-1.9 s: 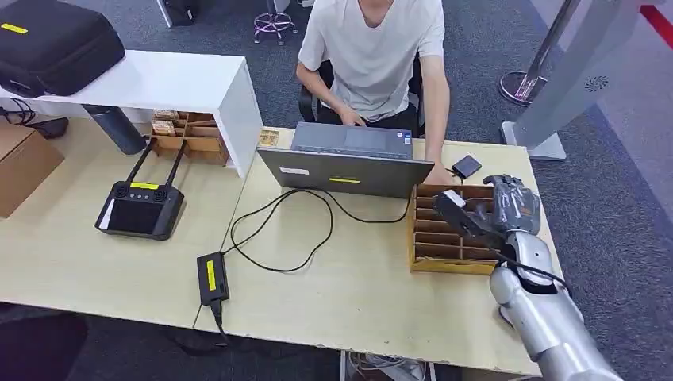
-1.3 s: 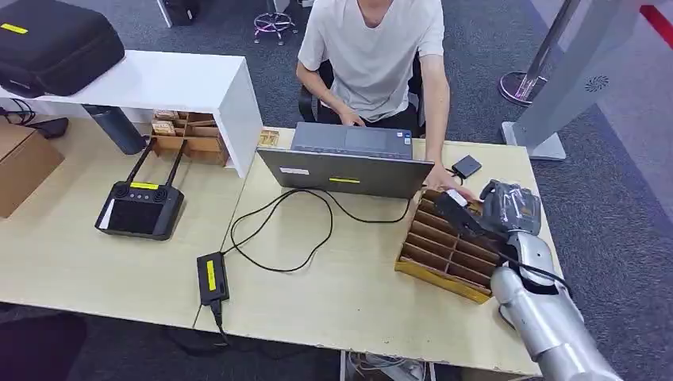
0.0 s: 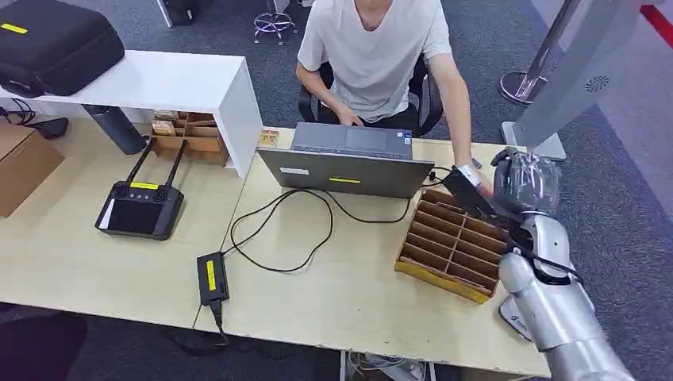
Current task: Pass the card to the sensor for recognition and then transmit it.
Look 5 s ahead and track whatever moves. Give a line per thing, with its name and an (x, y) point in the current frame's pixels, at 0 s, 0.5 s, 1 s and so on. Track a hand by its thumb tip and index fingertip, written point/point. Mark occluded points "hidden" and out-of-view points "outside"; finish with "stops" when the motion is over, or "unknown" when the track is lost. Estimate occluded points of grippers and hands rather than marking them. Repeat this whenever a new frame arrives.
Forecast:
gray laptop: (345, 160) (345, 160) (345, 160) (345, 160) (345, 160) (345, 160) (345, 160) (342, 158) (336, 153) stops
robot hand: (492, 176)/(493, 161) (489, 157)/(490, 124) (474, 177)/(471, 118) (469, 186)/(462, 131) (465, 196)/(455, 143) (470, 207)/(460, 152) (484, 234)/(477, 171) (491, 271)/(494, 197) (473, 285)/(495, 214) (464, 289)/(491, 223) (460, 290)/(487, 226)
human hand on the left: (363, 124)/(354, 129) (362, 124)/(353, 129) (362, 124)/(353, 129) (363, 124)/(354, 129) (365, 124)/(356, 129) (360, 121)/(351, 127) (340, 117)/(332, 126) (315, 115)/(307, 124) (312, 112)/(301, 119) (321, 114)/(312, 121) (331, 117)/(323, 122)
human hand on the right: (470, 194)/(486, 205) (468, 190)/(483, 201) (459, 187)/(471, 195) (470, 183)/(484, 191) (506, 176)/(525, 187) (499, 170)/(517, 179) (480, 149)/(494, 152) (443, 123)/(454, 123) (396, 122)/(403, 130) (398, 124)/(403, 134) (400, 126)/(405, 138)

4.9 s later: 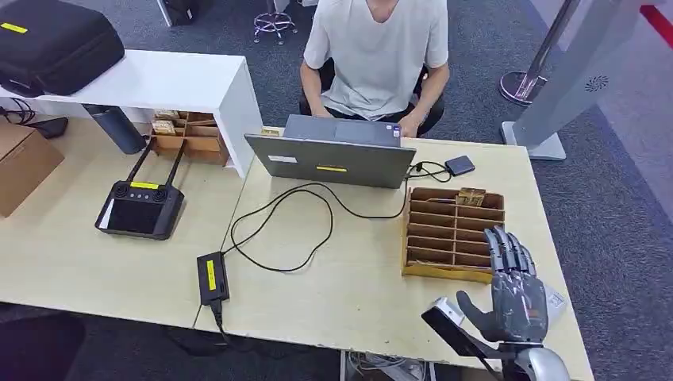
wooden compartment organizer: (453, 235) (453, 235) (453, 235) (453, 235) (453, 235) (453, 235) (453, 235) (453, 235) (453, 235) (455, 247) (456, 263)
robot hand: (460, 294)/(487, 229) (462, 275)/(487, 212) (454, 272)/(475, 209) (456, 273)/(476, 209) (472, 284)/(491, 221) (482, 291)/(500, 230) (480, 291)/(498, 229) (470, 289)/(489, 228) (471, 280)/(477, 245) (474, 275)/(474, 258) (478, 265)/(481, 248)

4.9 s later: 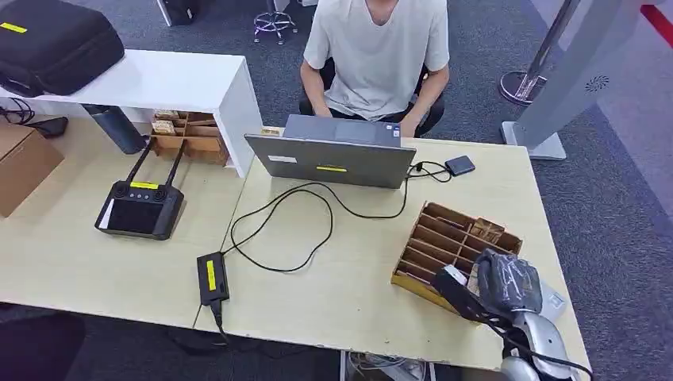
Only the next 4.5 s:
small tan card: (476, 280) (490, 213) (503, 146) (503, 108) (484, 112) (431, 107) (327, 108) (272, 129) stops
robot hand: (475, 278)/(477, 262) (491, 212)/(494, 191) (506, 147)/(511, 120) (507, 109)/(512, 81) (487, 115)/(489, 89) (476, 124)/(474, 72) (483, 127)/(478, 50) (496, 118)/(486, 38) outside outside
human hand on the right: (400, 126)/(405, 138) (421, 114)/(418, 123) (442, 101)/(431, 108) (459, 100)/(447, 109) (471, 117)/(467, 132) (435, 114)/(436, 128) (333, 108)/(334, 115) (285, 121)/(284, 129) (315, 114)/(319, 127) (344, 107)/(354, 124)

